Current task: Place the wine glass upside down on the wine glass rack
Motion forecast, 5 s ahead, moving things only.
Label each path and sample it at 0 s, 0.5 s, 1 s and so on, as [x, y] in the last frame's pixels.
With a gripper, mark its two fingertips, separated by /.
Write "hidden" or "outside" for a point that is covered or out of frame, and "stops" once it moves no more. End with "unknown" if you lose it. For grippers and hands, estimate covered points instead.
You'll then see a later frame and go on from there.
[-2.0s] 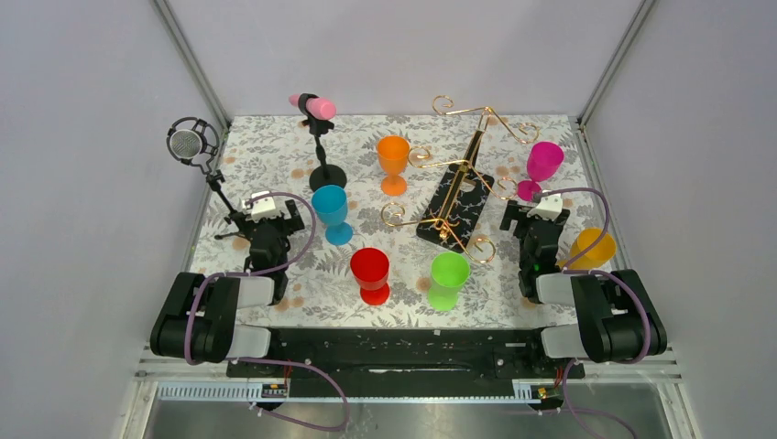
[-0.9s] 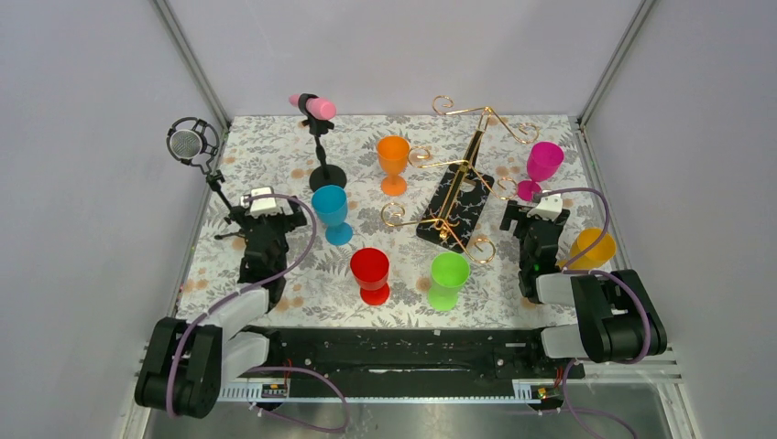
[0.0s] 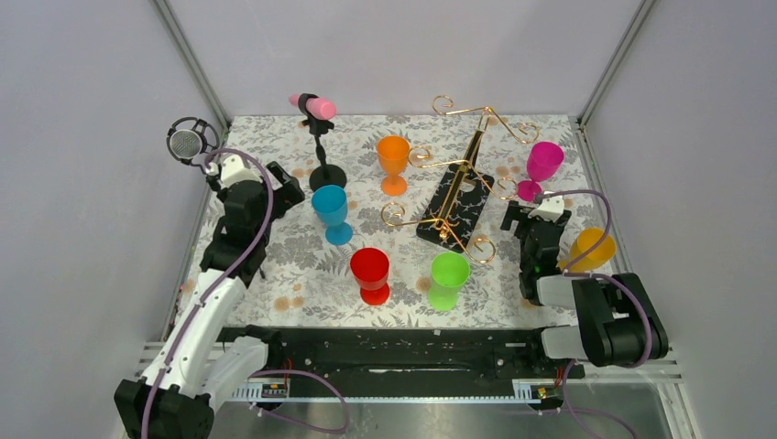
blue wine glass: [333, 211] [333, 211] [333, 211] [333, 211] [333, 211] [333, 211] [333, 211] [333, 211] [332, 211] [329, 210] [320, 200]
robot's left gripper: [262, 197]/[294, 179] [258, 202]/[293, 187] [261, 203]/[296, 189] [263, 206]/[298, 192] [266, 206]/[300, 192] [274, 207]/[308, 194] [288, 211]/[319, 196] [295, 211]/[319, 198] [307, 210]/[318, 205] [310, 206]/[311, 205] [297, 194]/[298, 194]
robot's right gripper: [514, 206]/[547, 211] [522, 200]/[556, 208] [537, 190]/[572, 202] [561, 167]/[595, 187] [520, 169]/[554, 177] [504, 173]/[534, 179] [507, 176]/[535, 184] [514, 176]/[542, 186] [518, 177]/[547, 187] stops

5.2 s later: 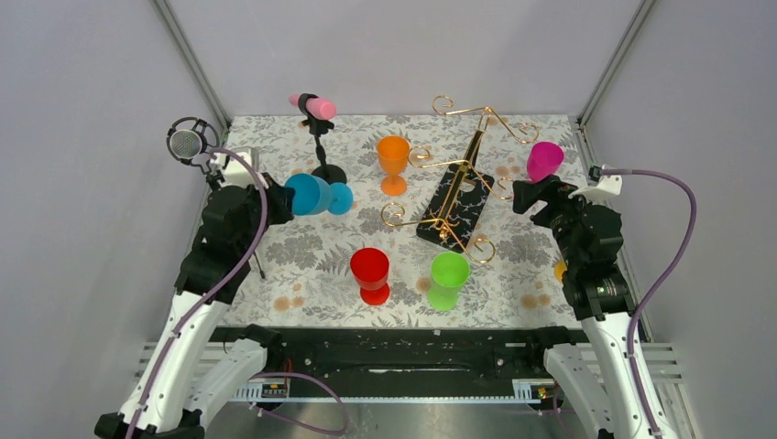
blue wine glass: [316, 195] [321, 194] [339, 198] [351, 201] [351, 202] [362, 195] [417, 167] [487, 163] [508, 159] [537, 149] [558, 107]
robot's left gripper: [291, 189]/[292, 189] [293, 183]/[294, 183] [315, 183]/[316, 184] [324, 184]/[326, 185] [325, 184]/[326, 185] [323, 182]/[329, 186] [317, 185]/[330, 192] [318, 195]/[333, 201] stops
robot's right gripper: [516, 182]/[545, 190] [469, 185]/[493, 184] [415, 189]/[435, 185] [391, 191]/[407, 187] [390, 191]/[394, 190] [398, 186]/[398, 186] [477, 164]/[477, 164] [542, 166]/[542, 166] [560, 156]/[560, 156] [570, 143]/[570, 143] [587, 87]/[587, 87]

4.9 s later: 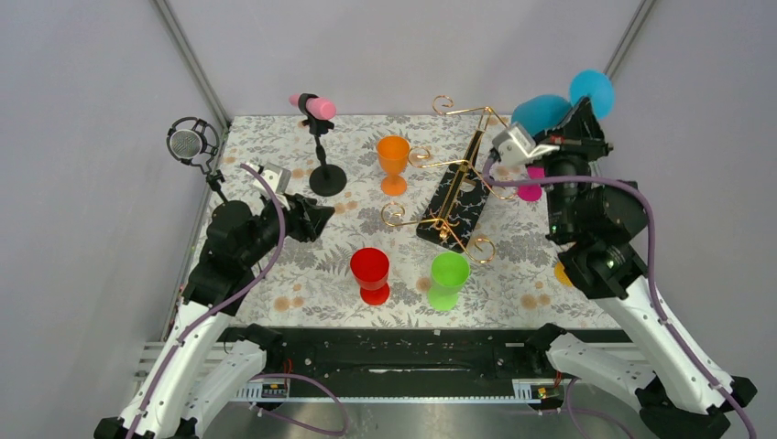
blue wine glass: [556, 112] [560, 81] [534, 82] [495, 83] [478, 101] [462, 119] [452, 127] [441, 130] [431, 123] [436, 115] [437, 119]
robot's right gripper: [580, 97]/[580, 97] [576, 56]/[576, 56] [550, 45]/[550, 45] [505, 53]/[505, 53] [474, 77]/[474, 77] [466, 91]/[466, 91] [454, 100]/[454, 100] [443, 100]/[443, 100] [435, 94]/[435, 94] [441, 86]/[441, 86] [444, 94]/[444, 94]

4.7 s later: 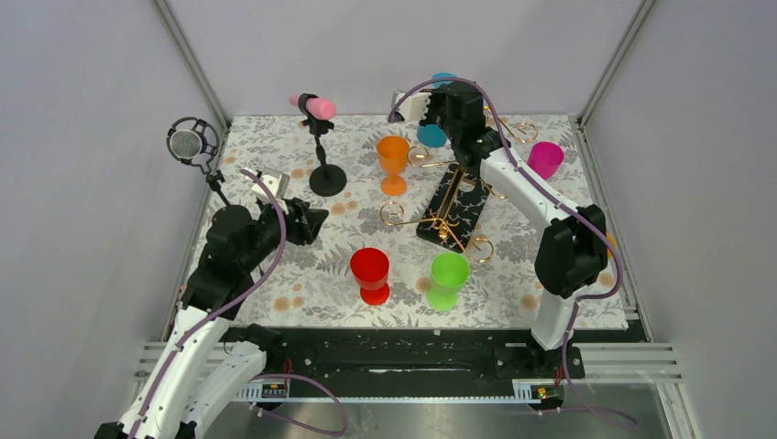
robot's left gripper: [310, 203]/[327, 210] [310, 203]/[327, 210] [310, 203]/[327, 210] [310, 203]/[327, 210] [316, 202]/[333, 204] [327, 182]/[343, 176] [349, 172]/[366, 158] [362, 161]/[377, 146] [366, 163]/[379, 148] stops
robot's right gripper: [443, 86]/[443, 86] [444, 97]/[445, 94] [447, 104]/[451, 89] [452, 120]/[459, 102] [464, 116]/[487, 96] [494, 137]/[528, 130] [501, 164]/[534, 159] [503, 168]/[537, 163] [504, 170]/[537, 165] stops

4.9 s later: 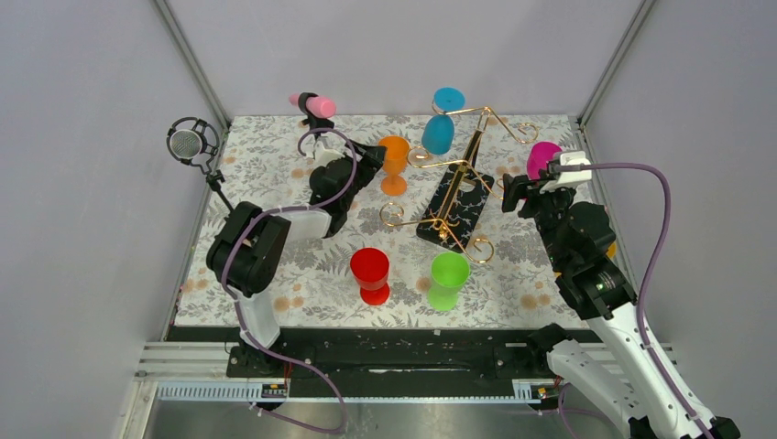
orange wine glass: [393, 163] [393, 163] [393, 163] [391, 163] [390, 164] [391, 165] [404, 177] [410, 182] stops
robot's left gripper: [370, 163]/[383, 147] [369, 166]/[383, 149] [371, 162]/[382, 149] [369, 163]/[380, 151] [371, 159]/[376, 153] [368, 160]/[371, 157] [367, 171]/[368, 171] [365, 177]/[366, 176] [360, 183]/[369, 175] [374, 186]/[383, 178] [379, 184]/[388, 175]

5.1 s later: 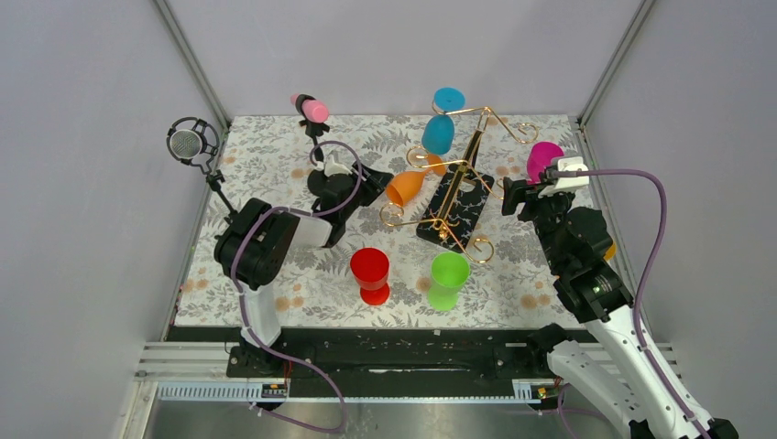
orange wine glass: [410, 182] [411, 182] [412, 182] [411, 182] [408, 180] [390, 183] [367, 193] [347, 194] [325, 190] [324, 178] [361, 154]
robot's left gripper: [382, 183]/[391, 174] [386, 187]/[395, 178] [388, 188]/[396, 181] [393, 182]/[398, 176] [397, 181]/[398, 180] [381, 186]/[382, 185] [364, 196]/[365, 195] [344, 191]/[345, 191] [322, 196]/[323, 195] [309, 185]/[309, 185] [349, 154]/[349, 154]
robot's right gripper: [506, 177]/[539, 172] [506, 177]/[539, 172] [506, 177]/[540, 172] [506, 177]/[540, 172] [508, 177]/[542, 172] [510, 176]/[545, 172] [510, 175]/[545, 171] [514, 177]/[547, 174] [511, 169]/[545, 165] [466, 174]/[491, 166] [421, 150]/[442, 145]

